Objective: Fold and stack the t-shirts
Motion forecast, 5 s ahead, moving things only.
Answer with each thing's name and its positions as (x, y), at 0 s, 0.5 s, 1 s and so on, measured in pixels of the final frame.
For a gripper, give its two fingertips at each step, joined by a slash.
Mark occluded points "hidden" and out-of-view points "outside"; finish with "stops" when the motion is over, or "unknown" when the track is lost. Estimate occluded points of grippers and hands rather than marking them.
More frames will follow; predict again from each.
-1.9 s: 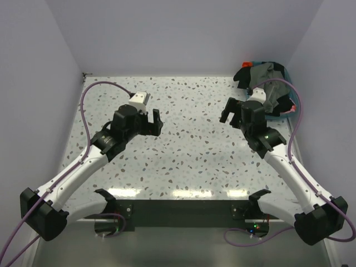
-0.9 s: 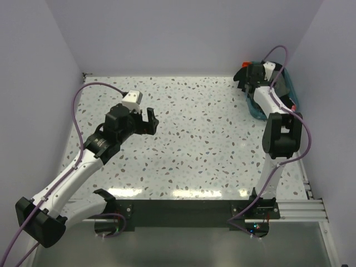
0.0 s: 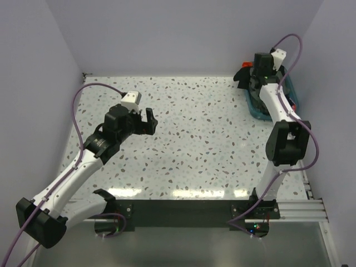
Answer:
dark grey-green t-shirt: (268, 86) (250, 95) (205, 125) (190, 144) (198, 147) (200, 146) (200, 146) (199, 146) (200, 143) (212, 141) (215, 136)
robot's left gripper: (137, 118)/(157, 121) (137, 117)/(156, 120) (135, 117)/(154, 118) (138, 145)/(152, 143) (131, 143)/(143, 138) (117, 128)/(130, 122) (122, 132)/(134, 127) (124, 135)/(136, 130) (150, 144)/(161, 142) (175, 150)/(186, 150) (184, 142)/(191, 143)
robot's right gripper: (265, 81)/(265, 81) (224, 67)/(224, 67) (224, 55)/(224, 55) (236, 122)/(240, 124) (178, 142)/(187, 140) (152, 158)/(159, 155) (159, 154)/(164, 152) (162, 152)/(162, 152) (200, 97)/(200, 97) (226, 94)/(226, 94) (229, 86)/(229, 86)

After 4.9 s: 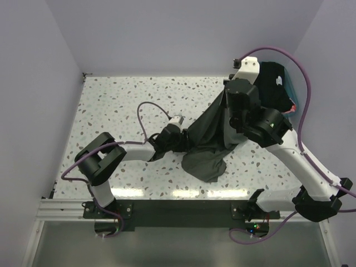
dark grey-green t-shirt: (215, 137) (216, 129) (215, 125) (221, 127) (222, 131) (222, 129) (195, 90) (171, 69) (170, 108) (170, 113) (170, 113)
robot's left gripper: (183, 144)/(192, 145) (180, 120)/(180, 120) (178, 112)/(190, 112) (187, 127)/(197, 130) (200, 127)/(208, 130) (199, 124)/(199, 124) (144, 47)/(144, 47) (128, 65)/(128, 65) (127, 154)/(138, 148) (119, 151)/(127, 146) (122, 154)/(129, 150)
robot's right gripper: (229, 87)/(229, 87) (232, 69)/(232, 69) (228, 58)/(228, 58) (247, 70)/(247, 70) (245, 74)/(245, 74) (244, 73)/(244, 73) (235, 39)/(235, 39) (235, 70)/(235, 70) (219, 148)/(232, 152) (220, 144)/(229, 148) (181, 148)/(188, 147)

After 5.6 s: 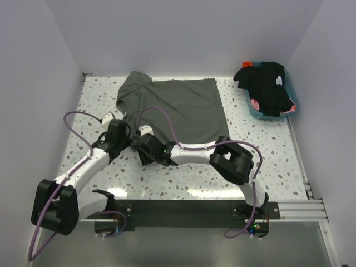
robot's left gripper: (127, 140)/(127, 140) (126, 141)/(126, 141) (125, 143)/(125, 143) (126, 145)/(126, 145) (128, 145)/(128, 145) (127, 138)/(128, 138) (129, 132)/(131, 131) (130, 132)/(132, 131) (129, 135)/(132, 133) (129, 134)/(131, 133) (129, 138)/(131, 136)
robot's right gripper: (141, 158)/(148, 155) (138, 153)/(147, 149) (139, 149)/(147, 145) (142, 144)/(146, 143) (148, 138)/(148, 138) (148, 134)/(148, 134) (141, 133)/(147, 131) (142, 135)/(148, 133) (142, 136)/(148, 135) (143, 143)/(149, 141) (138, 139)/(143, 136)

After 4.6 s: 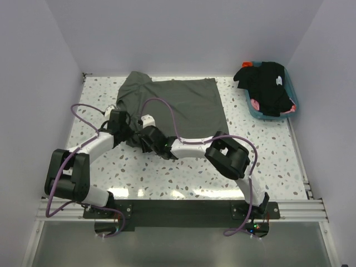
robot's left gripper: (129, 134)/(131, 133) (129, 138)/(131, 137) (129, 138)/(131, 137) (129, 139)/(131, 138) (127, 140)/(129, 139) (127, 140)/(128, 139) (128, 143)/(128, 143) (128, 148)/(128, 148) (128, 151)/(128, 151) (124, 162)/(124, 162) (125, 166)/(126, 165)
robot's right gripper: (142, 144)/(148, 141) (138, 138)/(142, 136) (141, 144)/(147, 141) (136, 145)/(143, 141) (135, 144)/(143, 140) (141, 142)/(142, 142) (147, 139)/(147, 139) (140, 151)/(148, 146) (137, 154)/(147, 149) (156, 156)/(163, 152) (204, 141)/(216, 143)

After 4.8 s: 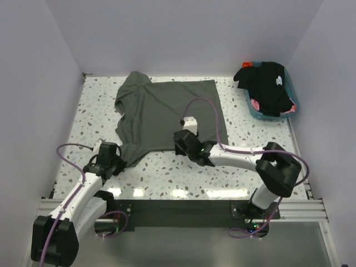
dark grey-green t-shirt: (167, 116) (167, 116) (167, 116) (168, 117) (172, 119) (171, 123) (171, 125) (171, 124) (170, 121) (167, 116) (167, 116)
robot's left gripper: (124, 165)/(125, 165) (125, 166)/(126, 165) (124, 165)/(125, 164) (123, 163)/(123, 163) (122, 155)/(122, 155) (123, 140)/(123, 140) (114, 137)/(123, 130) (118, 139)/(123, 135) (115, 130)/(115, 130) (106, 117)/(116, 111) (109, 151)/(119, 141)
robot's right gripper: (178, 145)/(189, 144) (220, 140)/(232, 143) (225, 143)/(235, 147) (228, 146)/(228, 146) (235, 144)/(235, 144) (232, 137)/(232, 137) (225, 132)/(225, 132) (226, 133)/(226, 133) (226, 133)/(226, 133) (224, 138)/(224, 138) (223, 139)/(223, 139)

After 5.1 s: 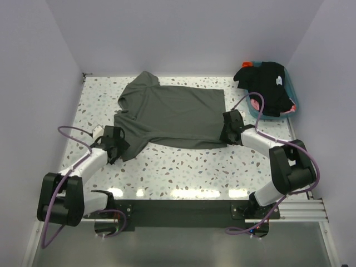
robot's left gripper: (115, 157)/(125, 147) (125, 152)/(125, 152) (119, 145)/(119, 145) (117, 154)/(117, 154) (122, 143)/(122, 143) (133, 113)/(133, 113) (133, 110)/(133, 110) (130, 112)/(130, 112) (128, 114)/(128, 114) (116, 117)/(126, 107) (110, 147)/(118, 137)
robot's right gripper: (223, 140)/(223, 140) (223, 139)/(223, 139) (225, 139)/(225, 139) (231, 150)/(231, 150) (228, 140)/(228, 140) (223, 125)/(223, 125) (227, 122)/(227, 122) (226, 120)/(226, 120) (228, 121)/(228, 121) (222, 117)/(236, 124) (227, 129)/(238, 135)

